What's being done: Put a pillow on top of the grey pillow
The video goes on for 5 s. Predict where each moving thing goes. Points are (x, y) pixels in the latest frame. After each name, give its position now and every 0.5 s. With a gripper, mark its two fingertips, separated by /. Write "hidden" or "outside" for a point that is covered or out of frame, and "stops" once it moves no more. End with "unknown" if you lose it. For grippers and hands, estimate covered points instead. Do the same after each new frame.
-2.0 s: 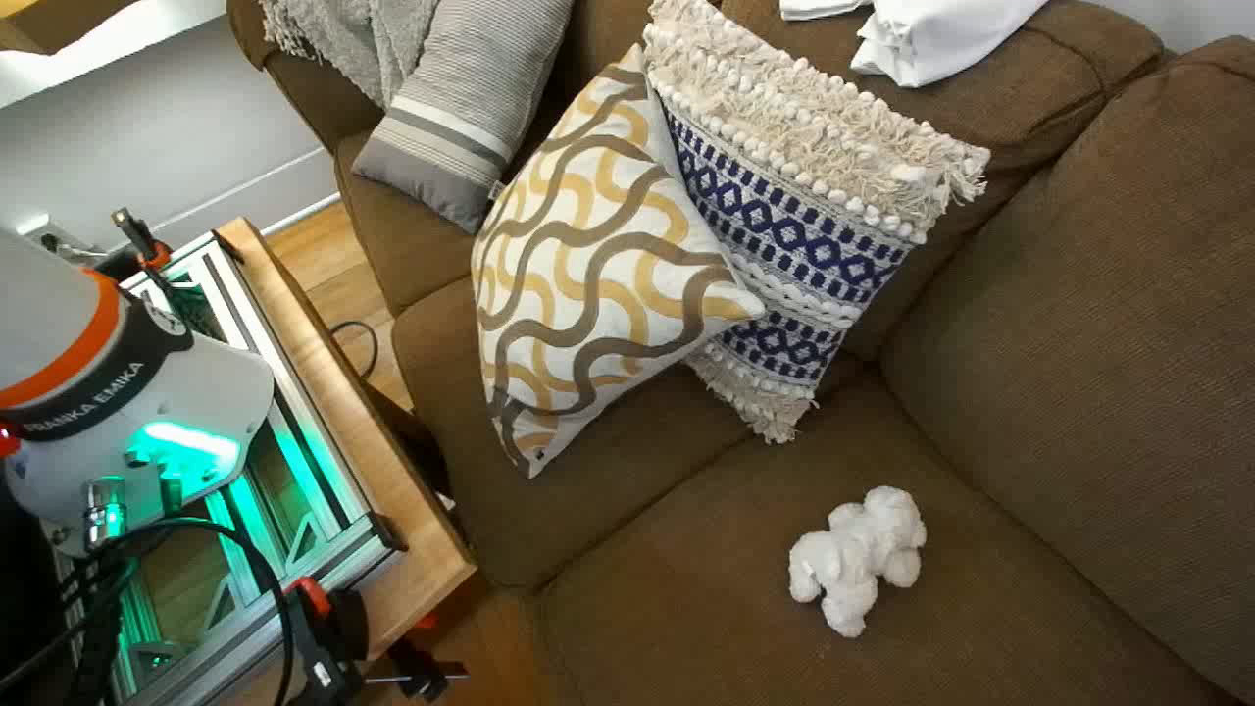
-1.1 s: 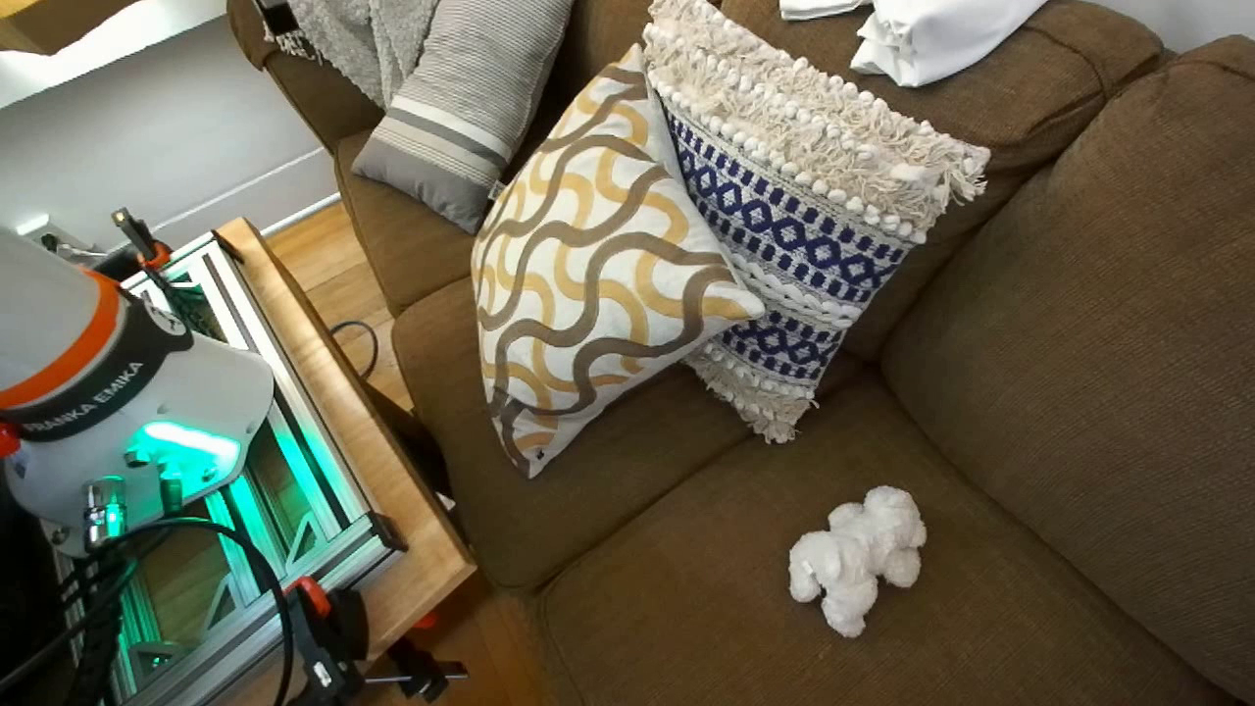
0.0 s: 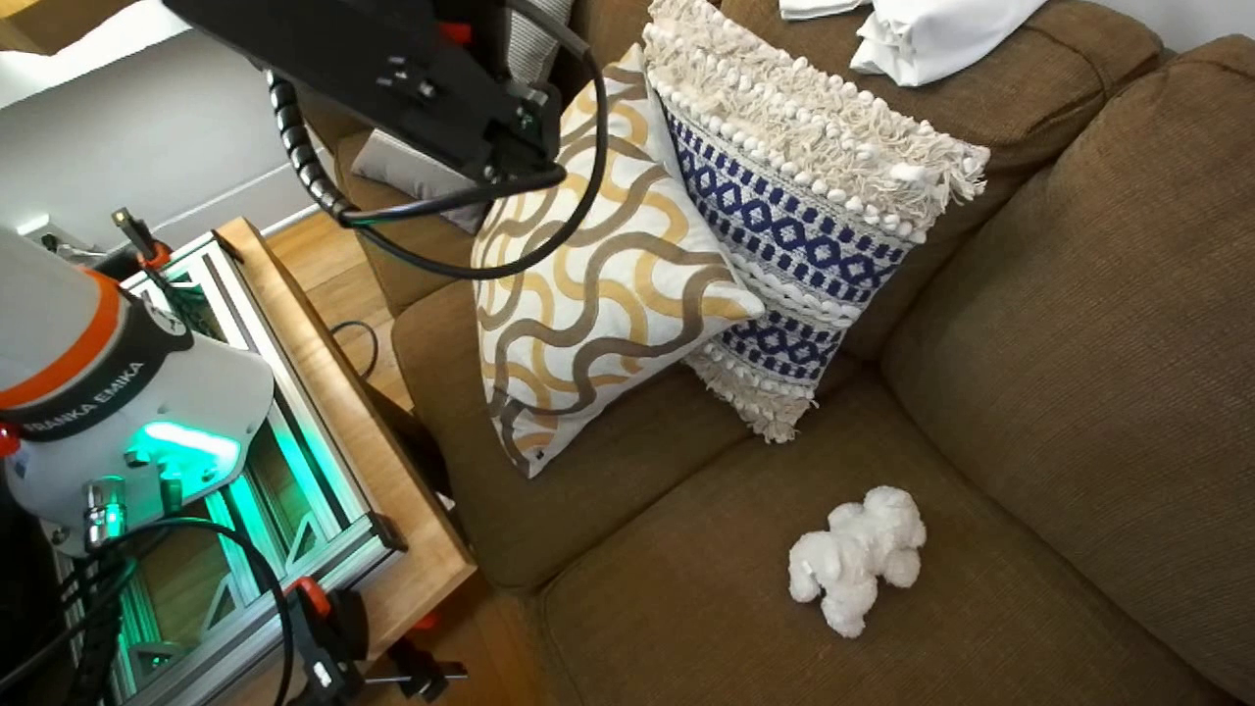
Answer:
yellow and brown wave-patterned pillow: (596, 269) (596, 269) (596, 269) (596, 269) (596, 269) (596, 269) (596, 270) (596, 271) (589, 225) (581, 176) (572, 127)
gripper: (506, 187)/(403, 132) (519, 183)/(416, 133) (630, 134)/(534, 125) (682, 145)/(602, 147) (686, 150)/(609, 152) (681, 168)/(610, 170) (660, 187)/(594, 185) (644, 190)/(604, 189) (622, 166)/(615, 167) (576, 100)/(570, 101) outside

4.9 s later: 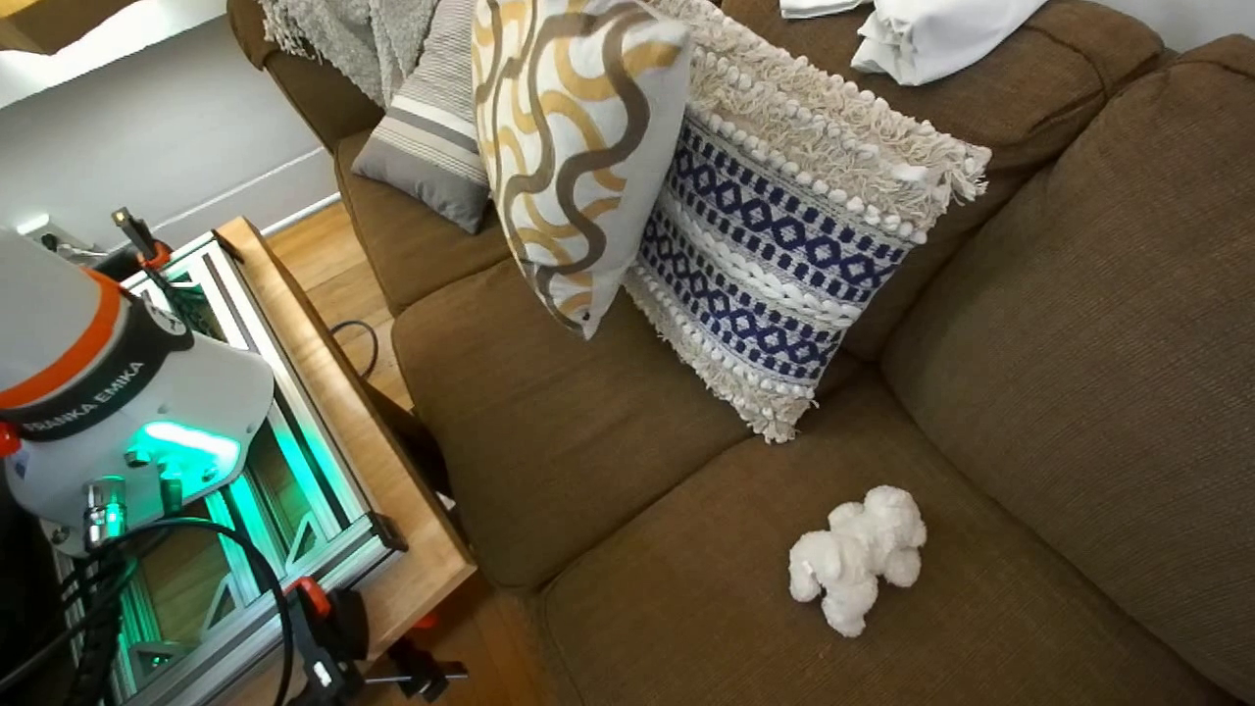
yellow and brown wave-patterned pillow: (575, 133) (558, 86) (542, 39) (531, 21) (524, 21) (518, 13) (507, 8) (491, 7) (475, 6) (471, 11) (467, 15)

